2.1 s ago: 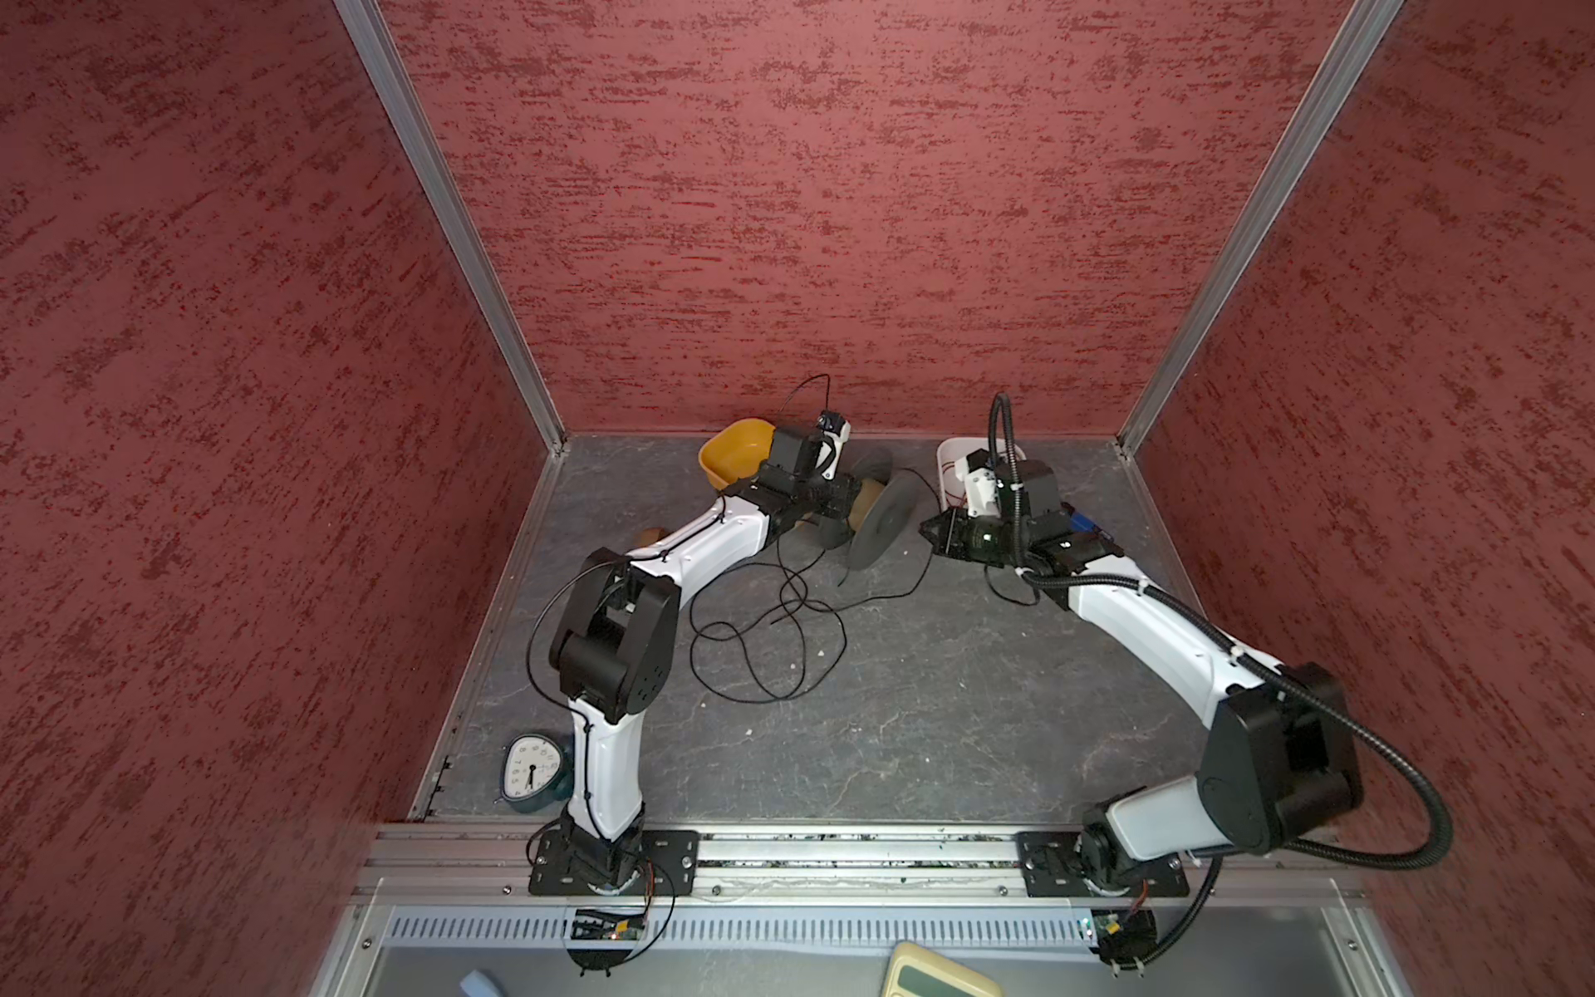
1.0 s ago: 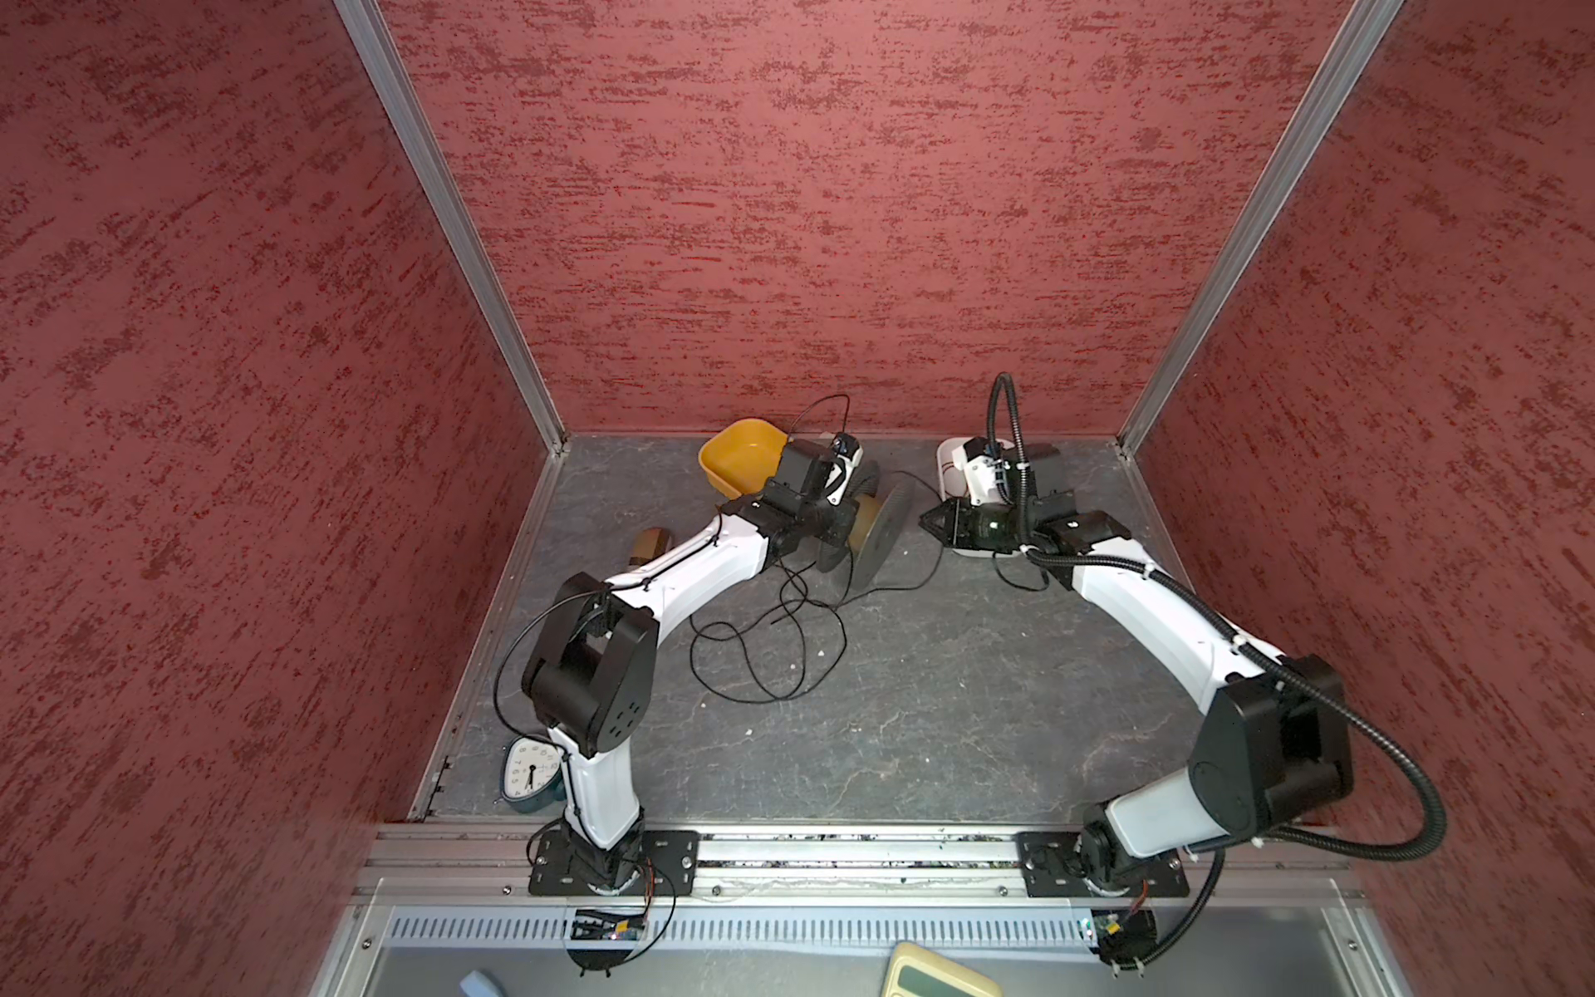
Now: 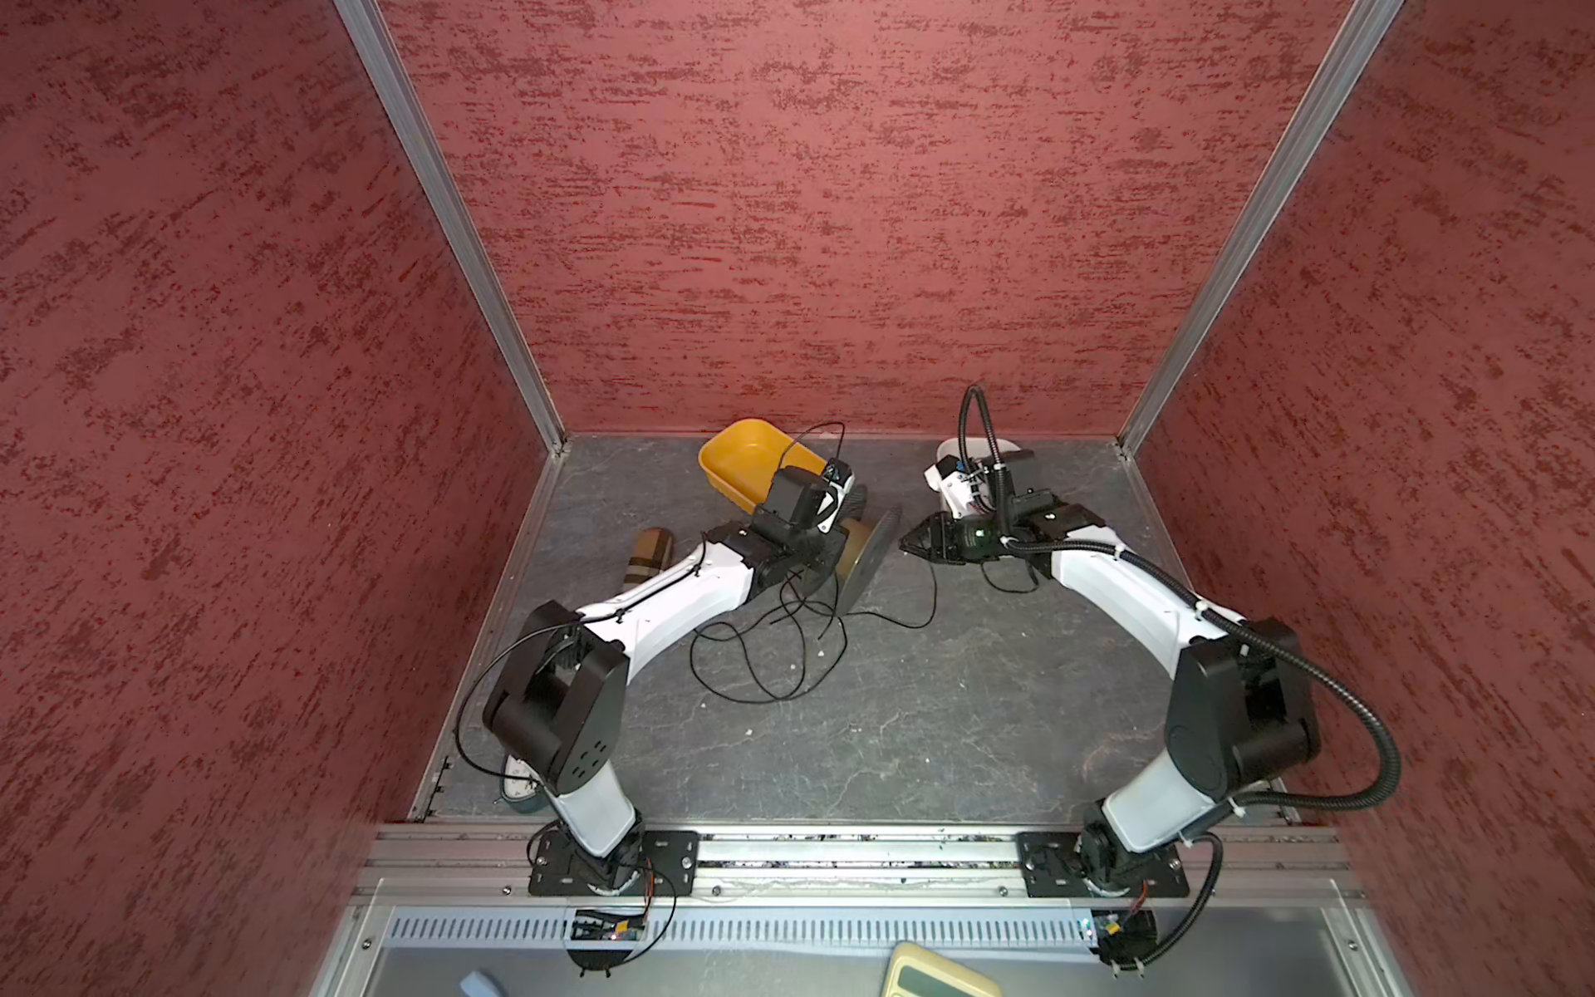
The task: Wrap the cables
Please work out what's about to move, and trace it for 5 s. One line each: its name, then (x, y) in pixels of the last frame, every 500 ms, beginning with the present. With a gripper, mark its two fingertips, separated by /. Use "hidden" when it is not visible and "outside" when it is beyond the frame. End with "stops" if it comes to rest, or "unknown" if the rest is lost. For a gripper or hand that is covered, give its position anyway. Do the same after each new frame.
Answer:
grey cable spool: (850, 543) (854, 536) (858, 530) (863, 522) (867, 516) (855, 505) (829, 488) (806, 473) (797, 470) (788, 467) (781, 465)
robot's left gripper: (834, 530)/(837, 532) (829, 519)/(847, 529) (832, 524)/(853, 533) (836, 519)/(857, 527) (845, 496)/(858, 499) (848, 495)/(851, 495) (811, 472)/(815, 472) (772, 449)/(777, 449) (738, 446)/(742, 445) stops
robot's right gripper: (900, 544)/(906, 545) (912, 534)/(913, 534) (914, 517)/(915, 517) (914, 506)/(915, 506) (914, 507)/(914, 507) (912, 507)/(918, 508) (902, 485)/(945, 486) (915, 512)/(955, 509) (854, 554)/(888, 532) (809, 562)/(840, 541) (831, 530)/(835, 528)

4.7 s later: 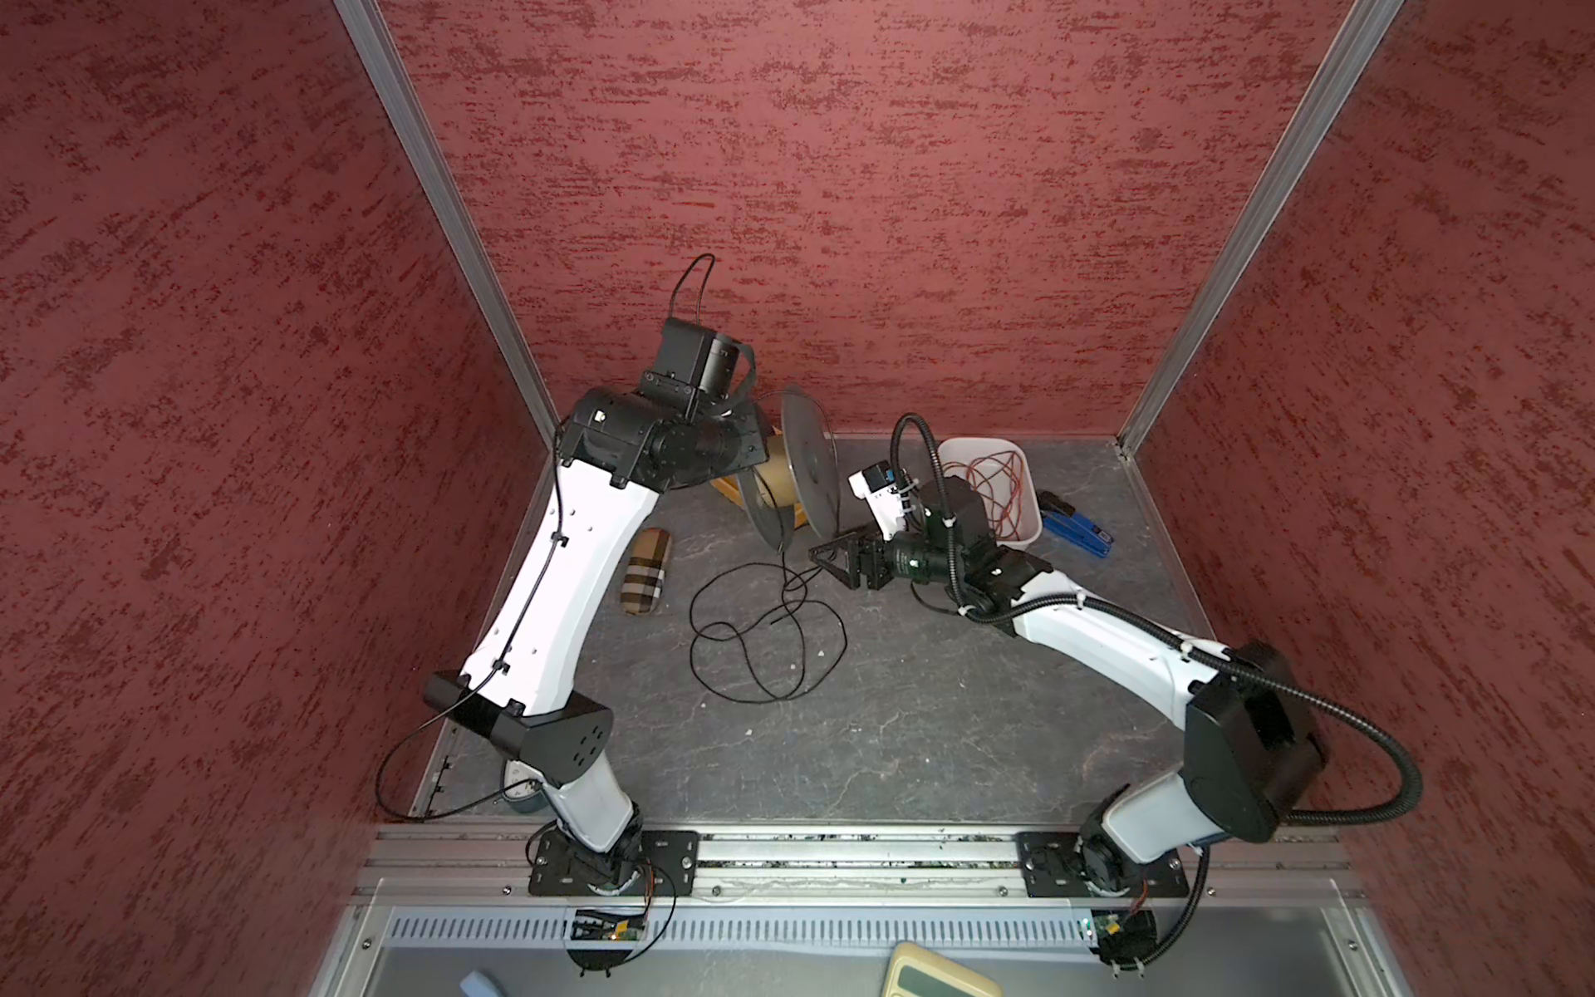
grey cable spool: (785, 466) (778, 465) (771, 464) (762, 444) (746, 423) (733, 419) (730, 427) (720, 416) (706, 419) (704, 427) (713, 439)
robot's left gripper: (746, 447)/(750, 446) (737, 449)/(741, 448) (733, 457)/(737, 456) (720, 421)/(724, 418) (702, 410)/(705, 408) (684, 410)/(687, 407) (683, 425)/(686, 422) (675, 423)/(677, 419) (658, 428)/(660, 424) (654, 429)/(657, 426) (670, 419)/(673, 416)
robot's right gripper: (810, 555)/(835, 540) (848, 512)/(850, 512) (859, 481)/(860, 481) (839, 527)/(857, 529) (816, 538)/(844, 531) (783, 551)/(814, 537) (766, 543)/(795, 537) (773, 549)/(774, 549) (756, 574)/(757, 574) (738, 569)/(738, 568) (744, 528)/(745, 527)

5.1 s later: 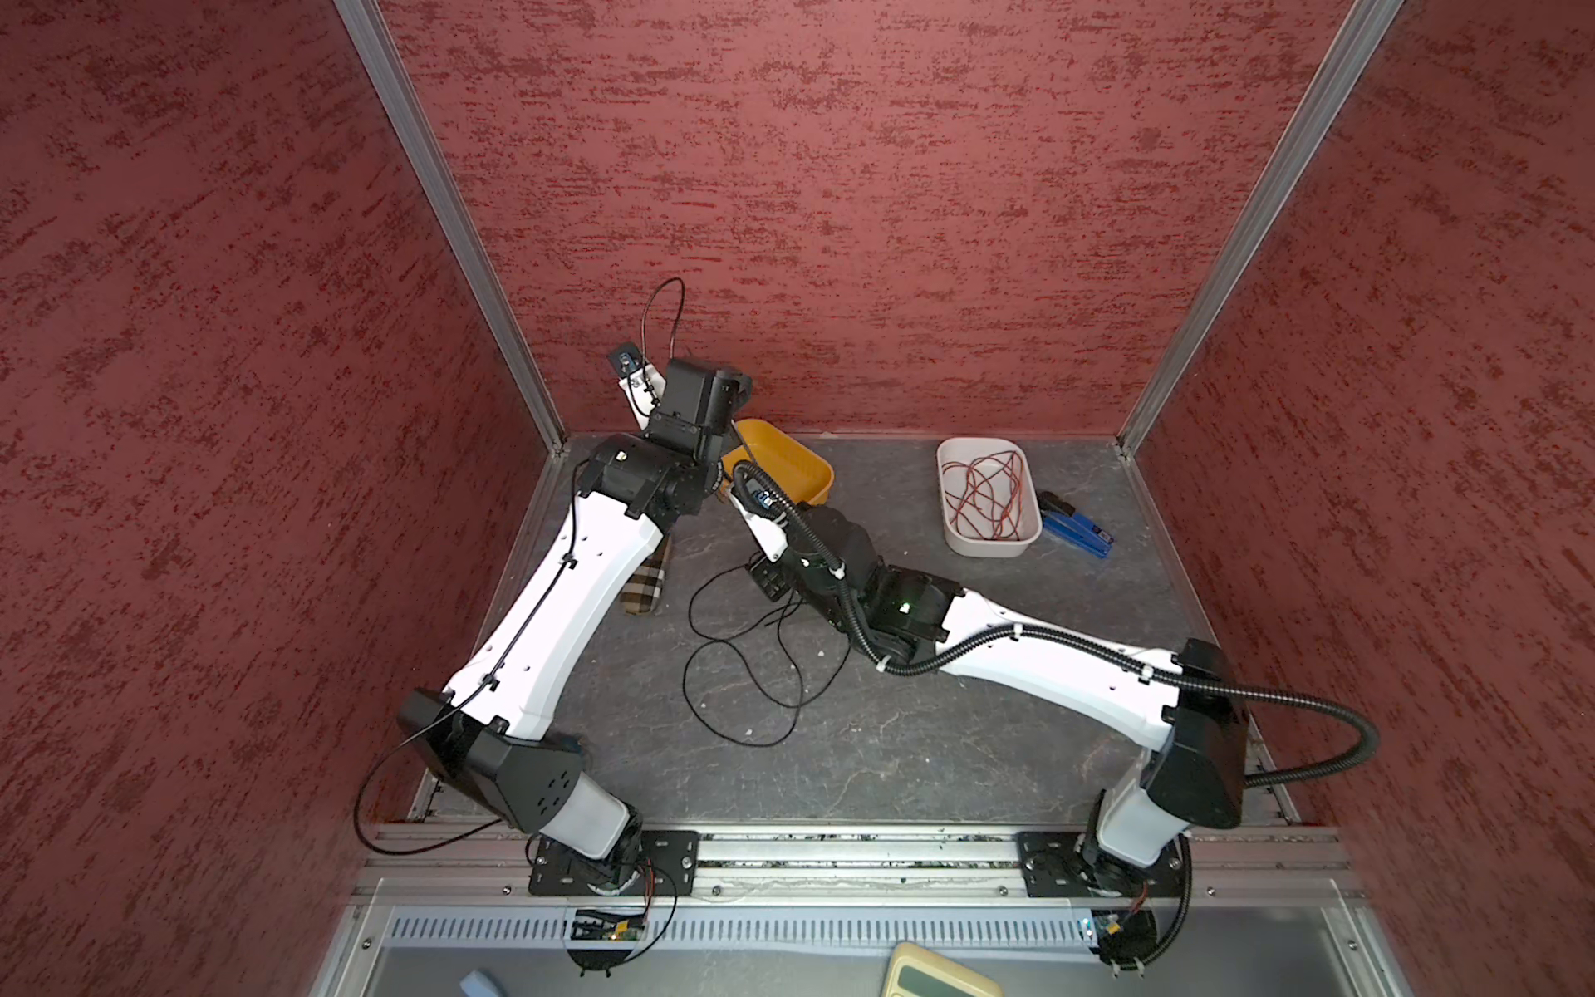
grey cable spool: (715, 441) (733, 449) (760, 466) (775, 481) (780, 486) (773, 494) (768, 451) (765, 440) stops
robot's left gripper: (670, 422)/(674, 420) (691, 428)/(695, 426) (727, 440)/(731, 440) (754, 445)/(758, 445) (759, 451)/(764, 452) (747, 455)/(752, 456) (730, 421)/(735, 421) stops
robot's right gripper: (750, 519)/(751, 518) (800, 464)/(801, 463) (806, 449)/(807, 449) (822, 419)/(823, 418) (838, 419)/(842, 418) (863, 437)/(869, 436) (852, 480)/(880, 477) (847, 505)/(873, 503) (818, 523)/(843, 518) (787, 521)/(811, 518) (777, 504)/(798, 506)

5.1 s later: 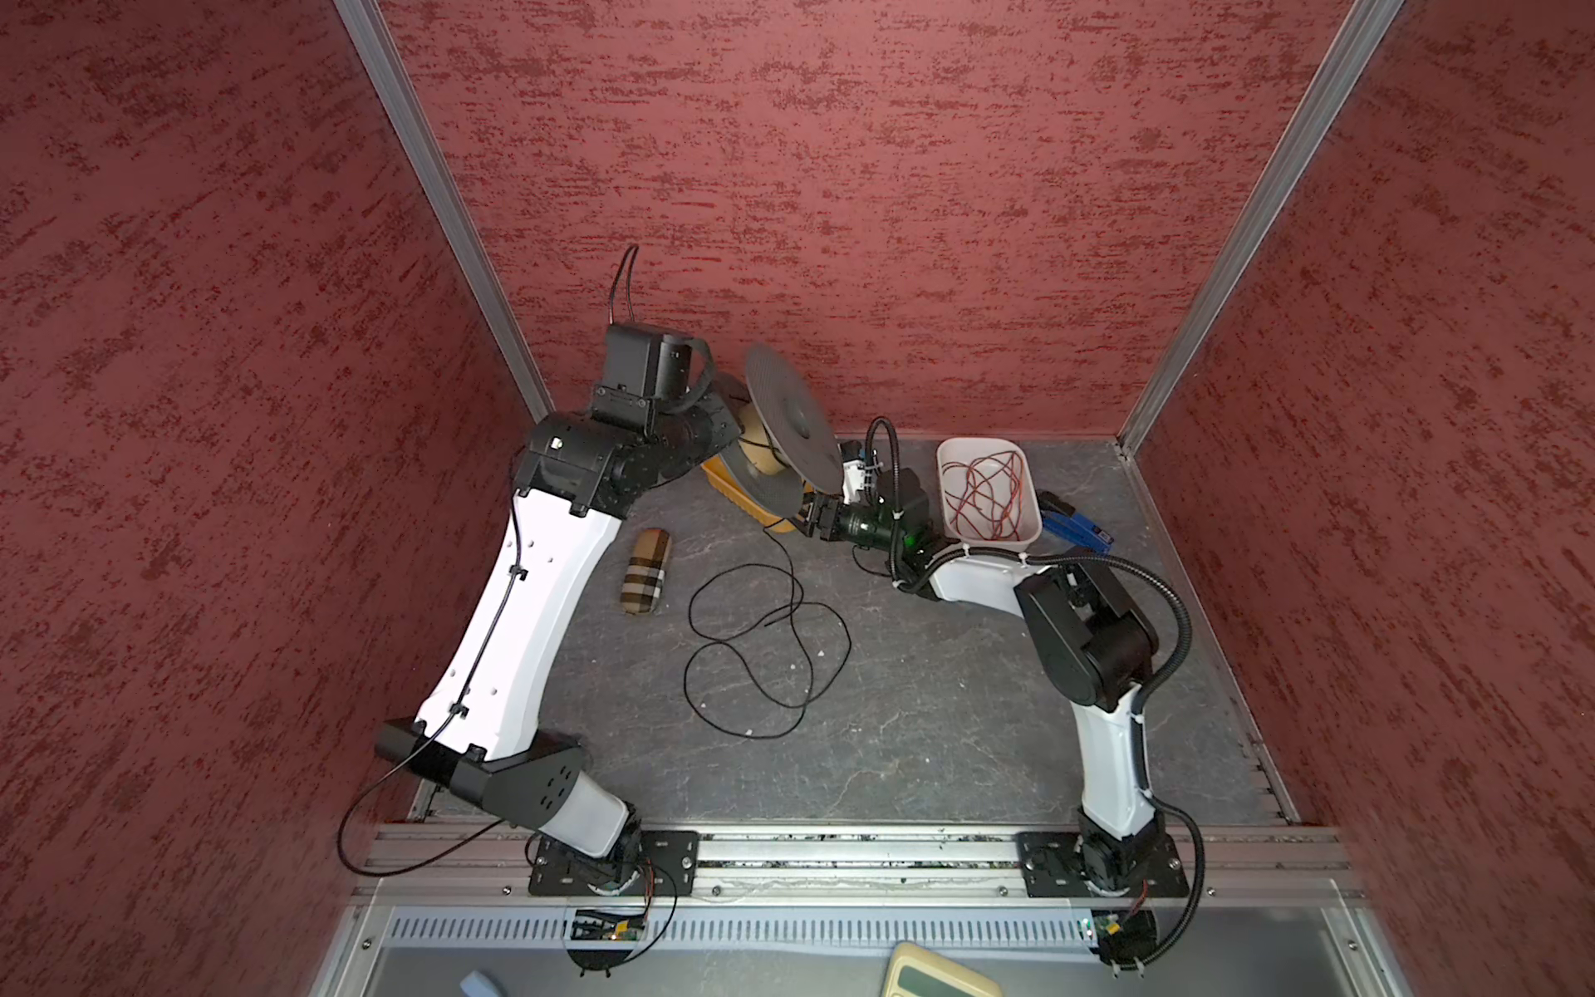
grey cable spool: (768, 431) (751, 433) (741, 447) (736, 465) (740, 485) (744, 494) (748, 500) (753, 506) (757, 510) stops
robot's left gripper: (725, 419)/(729, 416) (706, 417)/(709, 415) (686, 431)/(689, 428) (686, 456)/(689, 453) (690, 475)/(694, 472) (701, 478)/(705, 476) (696, 485)/(700, 483) (706, 476)/(710, 474) (726, 466)/(731, 466) (740, 472)/(744, 472) (750, 474)/(754, 475)
robot's right gripper: (777, 499)/(795, 501) (787, 508)/(788, 508) (802, 533)/(802, 533) (801, 569)/(802, 568) (805, 571)/(806, 570) (796, 562)/(797, 561) (779, 572)/(780, 570) (800, 522)/(802, 521) (805, 507)/(807, 505) (813, 473)/(818, 470) (824, 443)/(829, 441)

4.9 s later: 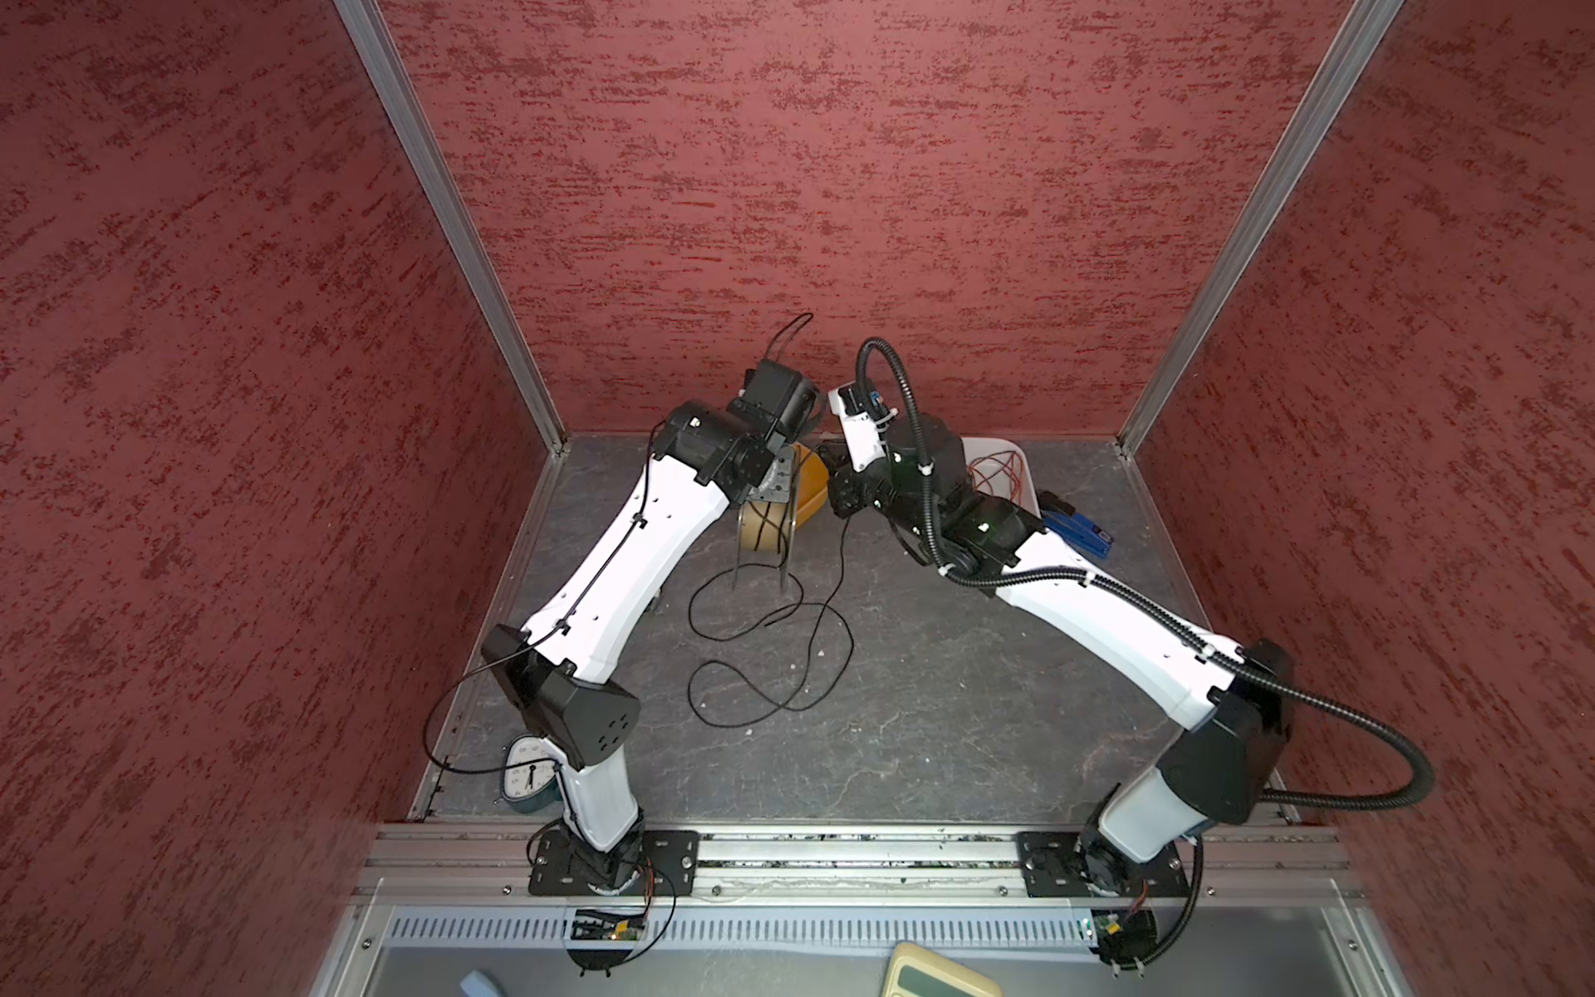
grey cable spool: (765, 518) (768, 505) (771, 491) (774, 479) (775, 476) (772, 475) (763, 471) (747, 464) (726, 465) (716, 482) (722, 498)
robot's left gripper: (745, 474)/(750, 475) (760, 478)/(764, 479) (755, 464)/(759, 464) (739, 441)/(743, 440) (734, 442)/(738, 441) (730, 452)/(734, 450) (719, 443)/(723, 441) (696, 438)/(699, 436) (681, 441)/(685, 438) (665, 464)/(668, 461) (667, 481)/(671, 479)
robot's right gripper: (822, 447)/(827, 444) (850, 433)/(857, 432) (863, 483)/(872, 484) (866, 527)/(900, 528) (836, 540)/(869, 533) (800, 537)/(825, 534) (800, 542)/(805, 542) (811, 561)/(812, 561) (811, 585)/(812, 584) (794, 586)/(795, 585) (786, 548)/(787, 547)

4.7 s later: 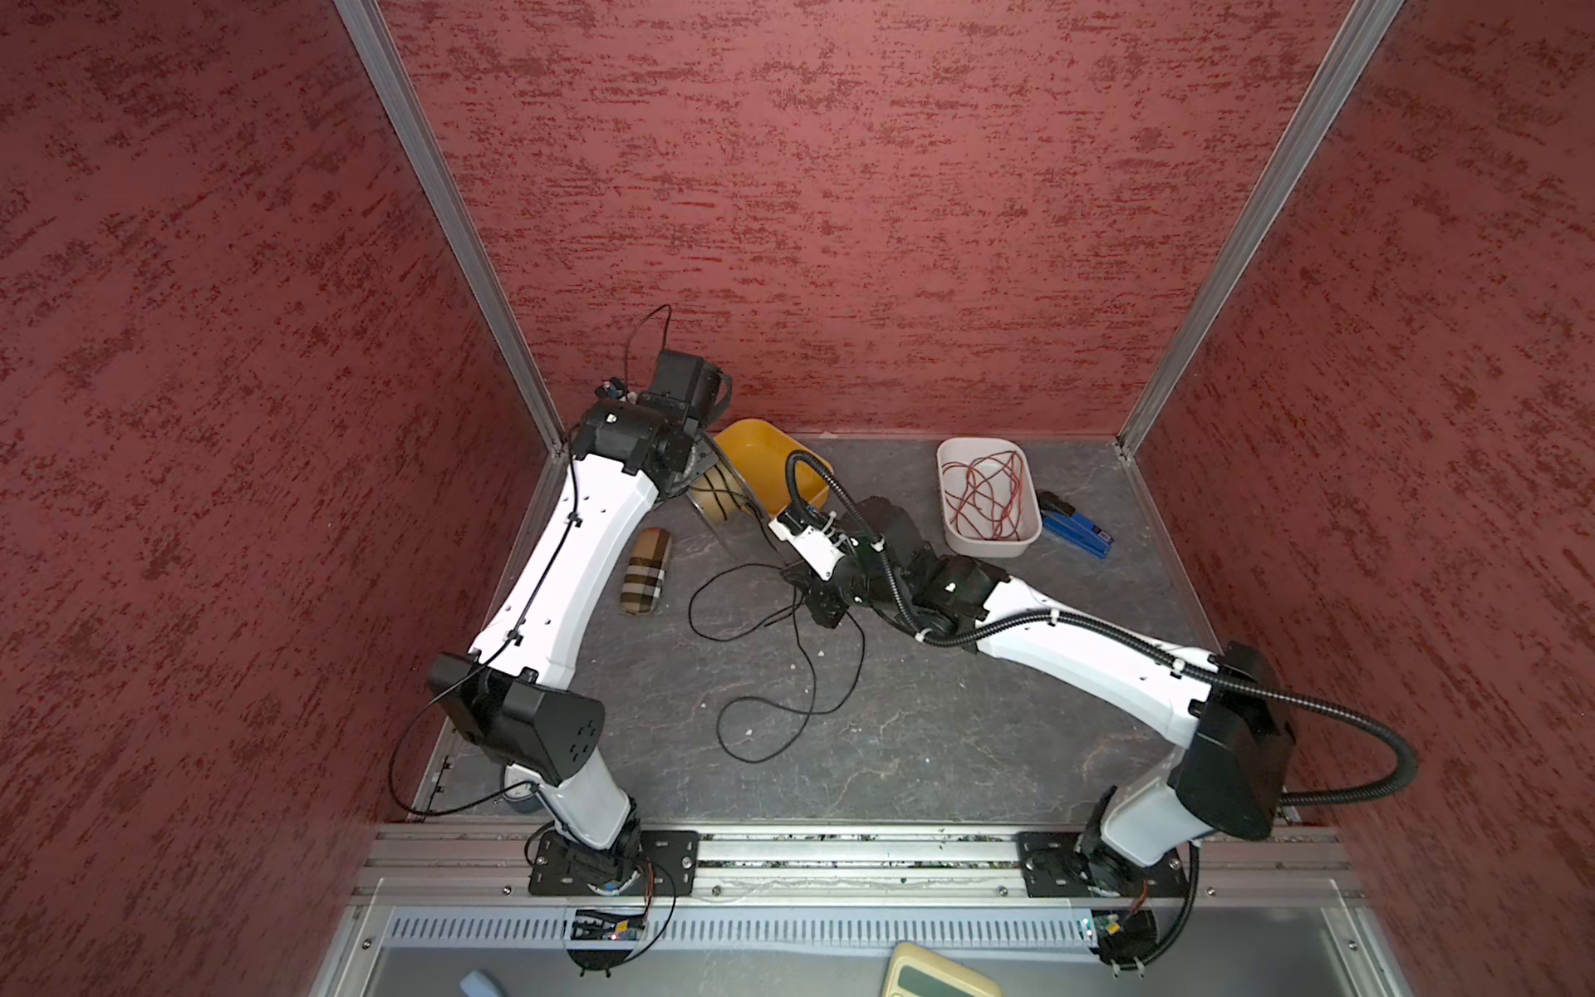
grey cable spool: (715, 491) (727, 503) (738, 514) (749, 522) (757, 515) (763, 498) (767, 475) stops
black cable: (775, 641) (782, 623) (789, 605) (797, 588) (804, 575) (793, 559) (764, 539) (770, 533) (767, 535) (760, 543) (748, 551)
robot's left gripper: (668, 473)/(671, 470) (679, 478)/(683, 476) (696, 481)/(700, 480) (720, 484)/(725, 483) (736, 479)/(740, 480) (732, 454)/(737, 454) (727, 437)/(732, 437) stops
robot's right gripper: (782, 577)/(783, 575) (796, 526)/(799, 524) (790, 479)/(798, 473) (786, 453)/(795, 448) (815, 440)/(826, 435) (830, 492)/(849, 487) (843, 507)/(890, 489) (859, 503)/(910, 487) (859, 503)/(910, 485) (847, 511)/(894, 481) (821, 524)/(861, 495)

